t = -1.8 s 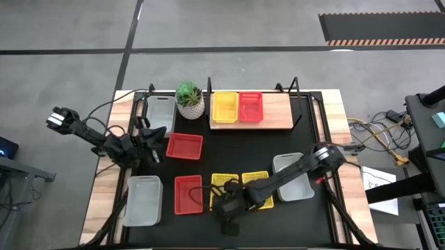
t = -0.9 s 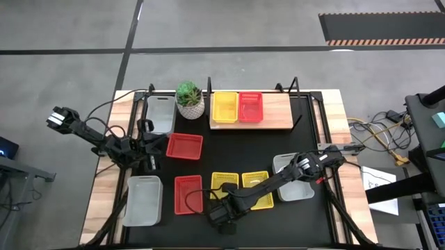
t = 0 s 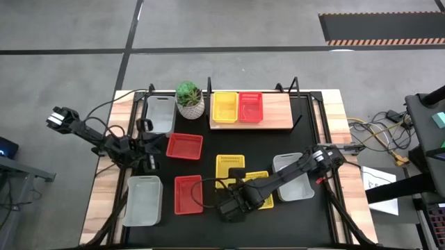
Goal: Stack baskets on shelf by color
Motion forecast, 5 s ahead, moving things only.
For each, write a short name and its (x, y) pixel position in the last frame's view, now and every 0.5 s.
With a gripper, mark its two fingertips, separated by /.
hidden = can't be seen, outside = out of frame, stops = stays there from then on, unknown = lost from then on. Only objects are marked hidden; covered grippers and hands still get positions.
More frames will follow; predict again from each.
yellow plastic basket: (230, 173) (233, 150) (232, 120) (228, 109) (226, 101) (226, 102) (225, 103) stops
left gripper: (166, 134)/(165, 137) (166, 134)/(165, 137) (163, 131)/(162, 134) (163, 130)/(163, 133) (163, 129)/(162, 132) (163, 128)/(162, 131) (163, 128)/(162, 131) (163, 128)/(162, 131) (162, 128)/(162, 131) (161, 127)/(161, 130) (153, 124)/(154, 127)
right gripper: (229, 190)/(229, 193) (232, 167)/(232, 171) (231, 135)/(231, 139) (227, 123)/(227, 127) (226, 116)/(226, 120) (226, 117)/(226, 120) (225, 118)/(225, 122) (225, 117)/(225, 123) (225, 116)/(225, 125) (225, 116)/(225, 126) (222, 131)/(222, 141)

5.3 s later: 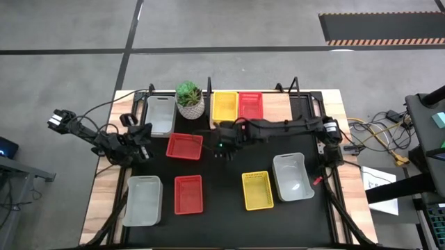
right gripper: (219, 146)/(220, 156) (220, 164)/(222, 175) (223, 175)/(226, 185) (229, 170)/(232, 180) (231, 164)/(233, 173) (232, 158)/(233, 166) (232, 154)/(234, 162) (232, 154)/(234, 162) (232, 152)/(234, 161) (233, 153)/(235, 166) (234, 157)/(238, 173)

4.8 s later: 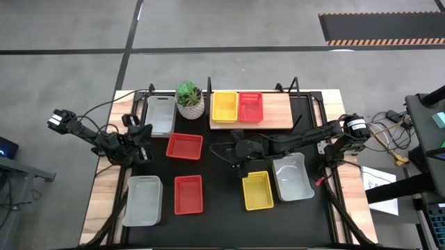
red plastic basket: (184, 147) (184, 147) (184, 147) (184, 147) (184, 147) (184, 146) (184, 145) (185, 144) (186, 142) (222, 114) (251, 94)
right gripper: (234, 156)/(237, 172) (234, 159)/(238, 176) (222, 158)/(228, 174) (213, 154)/(219, 171) (199, 149)/(206, 165) (195, 149)/(201, 159) (197, 151)/(201, 155) (197, 151)/(201, 153) (199, 150)/(202, 152) (226, 127)/(228, 130) (249, 111)/(250, 115)

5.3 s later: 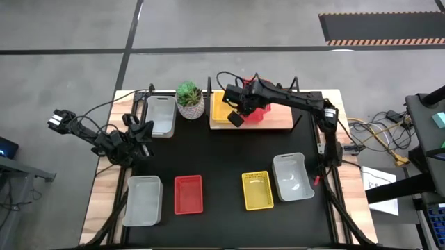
red plastic basket: (254, 97) (252, 104) stops
left gripper: (152, 121)/(154, 123) (152, 121)/(154, 123) (152, 121)/(154, 123) (152, 121)/(154, 123) (152, 121)/(154, 123) (152, 121)/(154, 123) (153, 121)/(155, 123) (157, 125)/(159, 128) (165, 129)/(165, 132) (175, 133)/(175, 135) (179, 133)/(179, 136)
right gripper: (252, 112)/(253, 116) (249, 119)/(250, 122) (248, 118)/(249, 124) (246, 119)/(248, 128) (243, 132)/(246, 142) (247, 169)/(251, 179) (259, 190)/(264, 199) (264, 201)/(269, 210) (262, 203)/(266, 213) (260, 203)/(264, 212) (266, 200)/(271, 210)

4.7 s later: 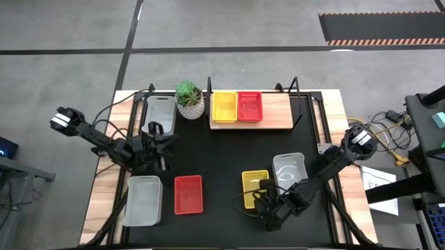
white plastic basket: (293, 177) (293, 177) (293, 177) (293, 177) (293, 177) (293, 177) (293, 177) (293, 177) (293, 177) (293, 180) (292, 168)
left gripper: (179, 134)/(179, 137) (179, 133)/(179, 135) (178, 131)/(179, 134) (181, 132)/(182, 135) (186, 134)/(186, 137) (190, 138)/(190, 140) (191, 139)/(191, 141) (192, 142)/(192, 144) (192, 144)/(192, 146) (191, 144)/(191, 146) (188, 141)/(188, 144)
right gripper: (259, 202)/(264, 212) (271, 199)/(275, 209) (283, 196)/(287, 206) (293, 195)/(297, 205) (299, 196)/(302, 206) (296, 196)/(298, 206) (295, 195)/(297, 206) (291, 196)/(294, 205) (288, 198)/(290, 203) (289, 201)/(290, 204) (289, 190)/(291, 194)

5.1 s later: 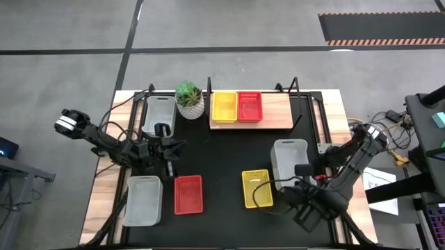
white plastic basket: (291, 165) (279, 131) (271, 103) (281, 95) (281, 101) (280, 104) stops
left gripper: (187, 140)/(187, 143) (187, 141)/(187, 143) (186, 141)/(186, 143) (183, 139)/(183, 141) (183, 139)/(183, 141) (183, 139)/(183, 141) (183, 139)/(183, 141) (183, 139)/(183, 141) (185, 140)/(185, 143) (193, 145)/(193, 148) (211, 157)/(211, 159)
right gripper: (289, 187)/(291, 191) (278, 153)/(279, 156) (270, 123)/(271, 126) (279, 115)/(279, 118) (280, 120)/(280, 123) (279, 123)/(279, 126) (279, 122)/(279, 128) (280, 122)/(280, 131) (276, 133)/(277, 142) (263, 154)/(265, 164) (260, 159)/(262, 168)

